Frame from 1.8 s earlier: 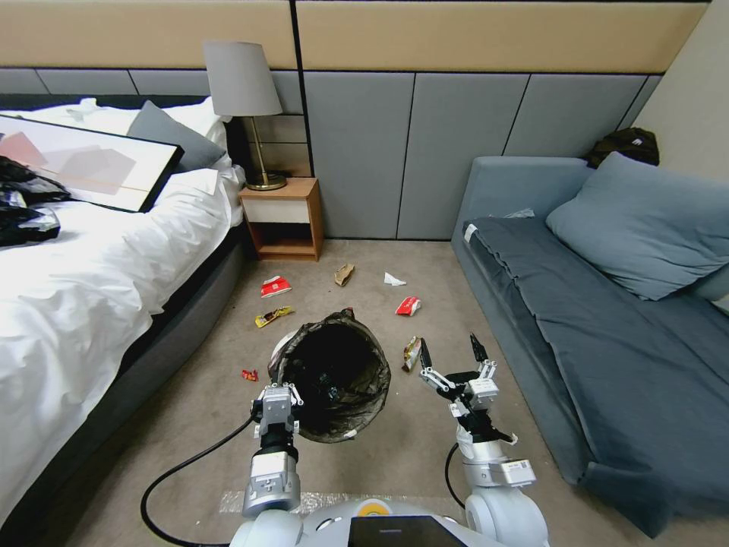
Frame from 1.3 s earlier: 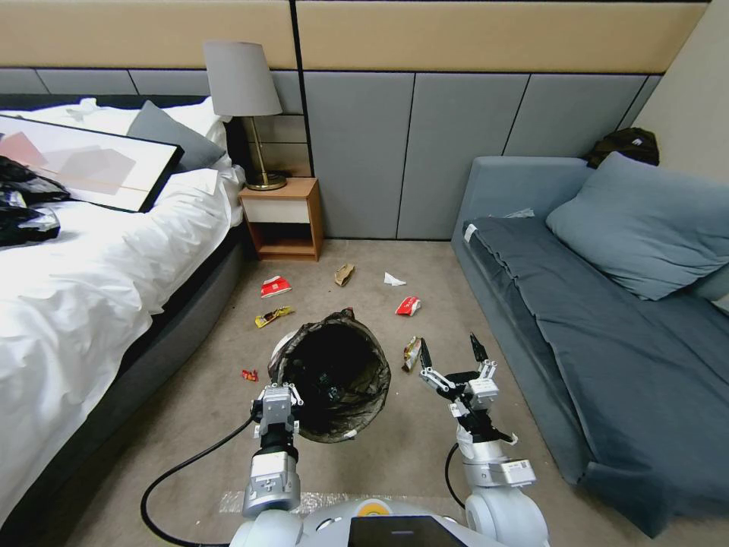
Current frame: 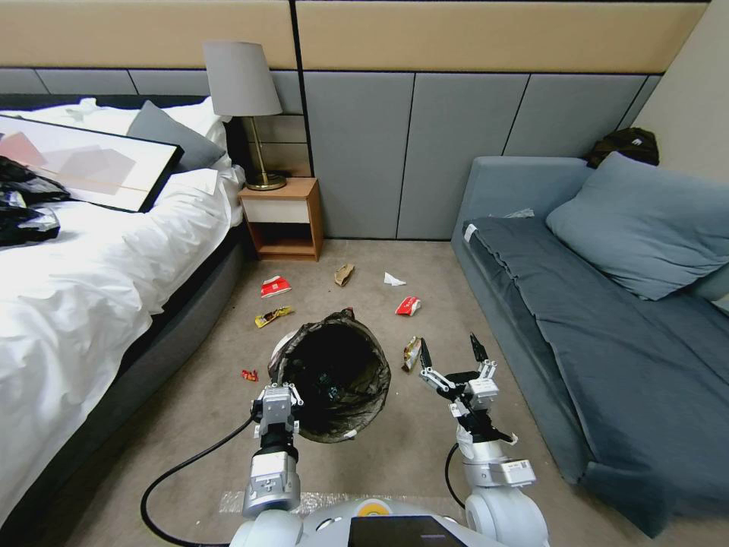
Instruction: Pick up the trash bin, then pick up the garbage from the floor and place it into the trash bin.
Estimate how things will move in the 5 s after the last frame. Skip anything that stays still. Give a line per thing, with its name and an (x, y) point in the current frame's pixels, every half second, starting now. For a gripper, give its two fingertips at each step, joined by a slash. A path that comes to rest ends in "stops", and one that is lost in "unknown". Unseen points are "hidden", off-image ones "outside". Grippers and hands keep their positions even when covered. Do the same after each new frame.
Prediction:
trash bin with black liner: (331, 377) (331, 377) (331, 377) (314, 370) (299, 365) stops
robot's left gripper: (283, 364)/(283, 364) (283, 364)/(283, 364) (283, 364)/(283, 364) (255, 357)/(255, 357) (248, 355)/(248, 355) stops
robot's right gripper: (469, 335)/(421, 341) (469, 335)/(421, 341) (473, 297)/(427, 300) (472, 296)/(426, 300) (449, 304)/(412, 307) (428, 310)/(396, 311) (421, 327)/(394, 327) (425, 336)/(400, 336) (421, 342)/(397, 342) (419, 356)/(395, 355) (419, 362)/(406, 362)

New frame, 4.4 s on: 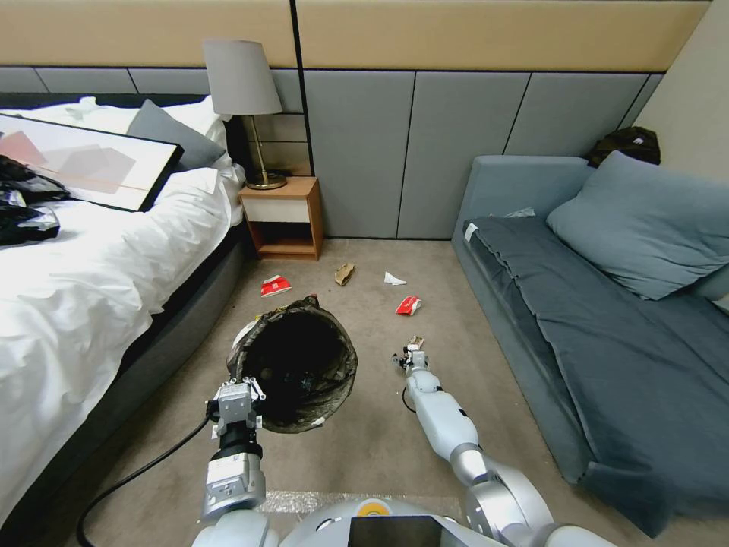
trash bin with black liner: (293, 366) (294, 365) (295, 366) (297, 367) (299, 369) (303, 371) (308, 373) stops
yellow and silver snack wrapper: (411, 353) (410, 352) (412, 344) (416, 333) (420, 322) (412, 275) (366, 267) (319, 320) (314, 340) (310, 350) (305, 360)
robot's left gripper: (242, 357)/(243, 357) (244, 357)/(244, 357) (242, 357)/(242, 357) (243, 356)/(243, 356) (249, 360)/(250, 360) (255, 362)/(255, 362) (259, 363)/(259, 363) stops
robot's right gripper: (418, 354)/(394, 354) (421, 361)/(404, 361) (413, 368)/(409, 367) (412, 367)/(412, 367) (419, 347)/(419, 347) (414, 299)/(414, 299) (359, 307)/(359, 307) (327, 346)/(327, 346) (323, 366)/(322, 366) (323, 375)/(319, 379) (333, 368)/(311, 392)

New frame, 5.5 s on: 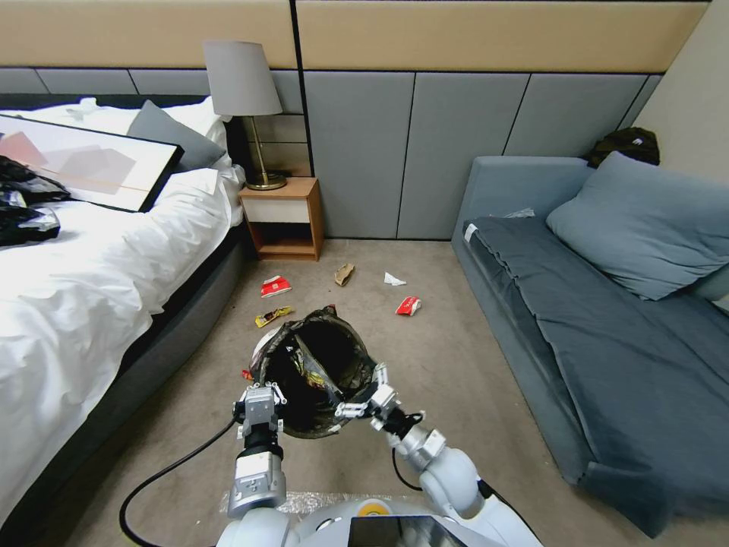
crushed red paper cup: (408, 307) (408, 307) (408, 307) (408, 307) (410, 314) (415, 338) (424, 374) (434, 409) stops
robot's right gripper: (355, 353)/(322, 385) (422, 320)/(378, 333) (485, 338)/(437, 340) (480, 340)/(433, 342) (481, 337)/(434, 340) (478, 337)/(431, 339) (477, 336)/(431, 338) (473, 333)/(427, 336) (469, 331)/(423, 335) (458, 359)/(418, 360) (450, 393)/(417, 394)

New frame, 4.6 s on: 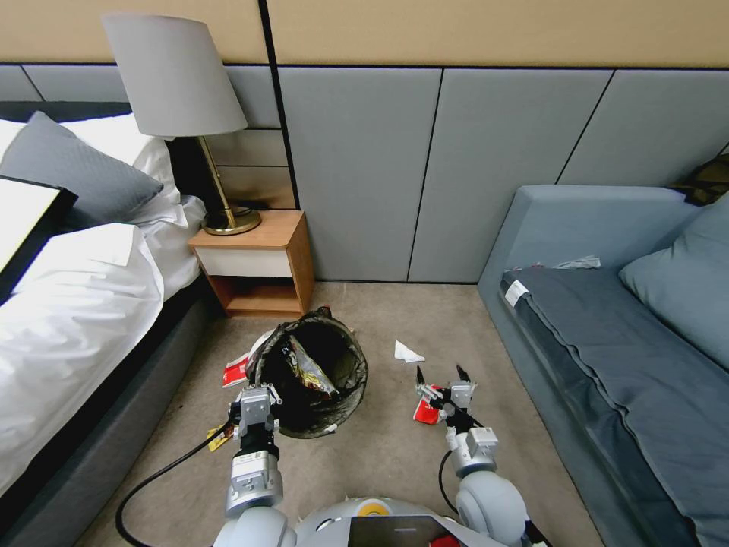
robot's right gripper: (455, 368)/(417, 369) (452, 398)/(420, 400) (451, 403)/(422, 401) (444, 410)/(428, 409) (436, 408)/(435, 408) (436, 407)/(435, 407) (451, 408)/(441, 407) (456, 415)/(430, 413) (442, 417)/(418, 415) (439, 413)/(423, 412) (436, 410)/(430, 410)

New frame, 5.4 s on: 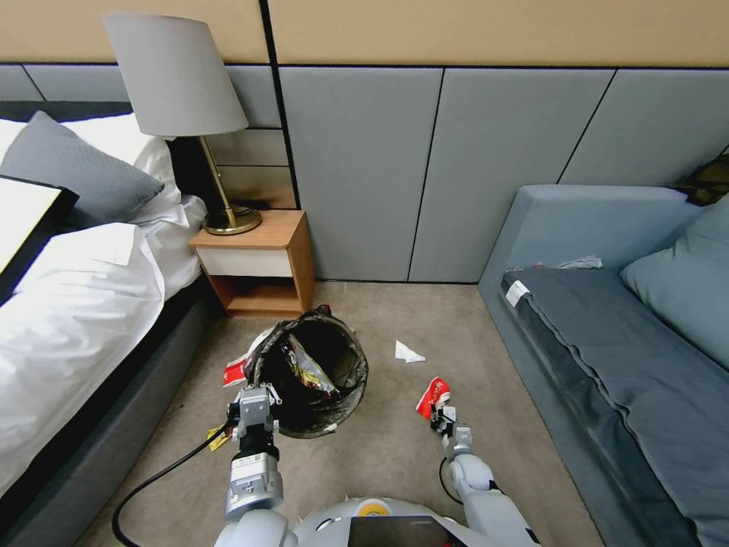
trash bin with black liner: (306, 374) (308, 374) (310, 375) (316, 377) (319, 379) (320, 379) (321, 379) (321, 378) (318, 379) (313, 376) (310, 373)
yellow and silver snack wrapper: (309, 367) (310, 367) (312, 368) (318, 372) (321, 374) (322, 374) (323, 373) (322, 373) (318, 375) (311, 370) (308, 367)
crushed red paper cup: (433, 399) (431, 369) (411, 311) (361, 316) (337, 356) (338, 362) (337, 375) (331, 374) (325, 372) (318, 369) (314, 366)
robot's left gripper: (259, 364)/(259, 364) (260, 365)/(261, 365) (263, 366)/(263, 366) (269, 368)/(270, 368) (274, 369)/(274, 369) (275, 368)/(275, 368) (275, 368)/(275, 368) (276, 367)/(276, 367) (273, 369)/(274, 369) (265, 366)/(266, 366) (261, 364)/(261, 364)
robot's right gripper: (436, 406)/(432, 406) (432, 374)/(428, 374) (409, 318)/(405, 319) (362, 329)/(358, 333) (338, 367)/(334, 371) (340, 372)/(336, 377) (349, 366)/(329, 388) (362, 361)/(333, 394) (386, 337)/(348, 368) (485, 330)/(432, 336) (484, 317)/(436, 319)

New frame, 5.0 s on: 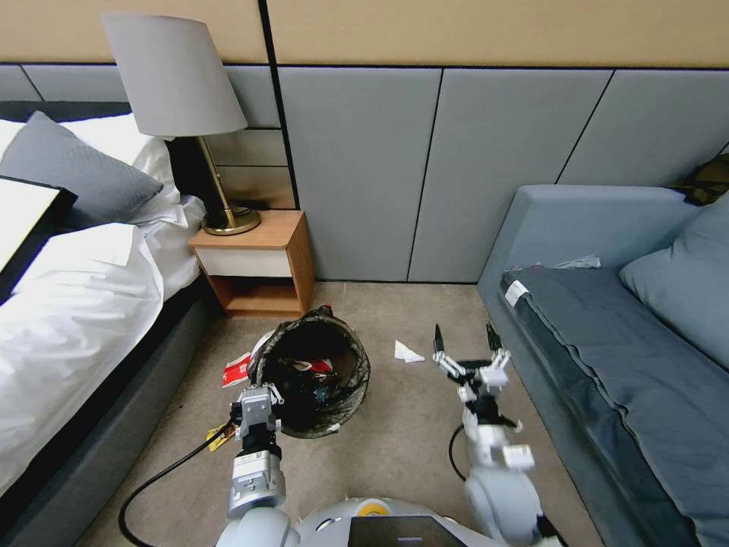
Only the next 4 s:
robot's right gripper: (484, 317)/(436, 319) (449, 302)/(413, 305) (415, 336)/(388, 342) (414, 357)/(390, 365) (418, 357)/(394, 364) (421, 351)/(398, 357) stops

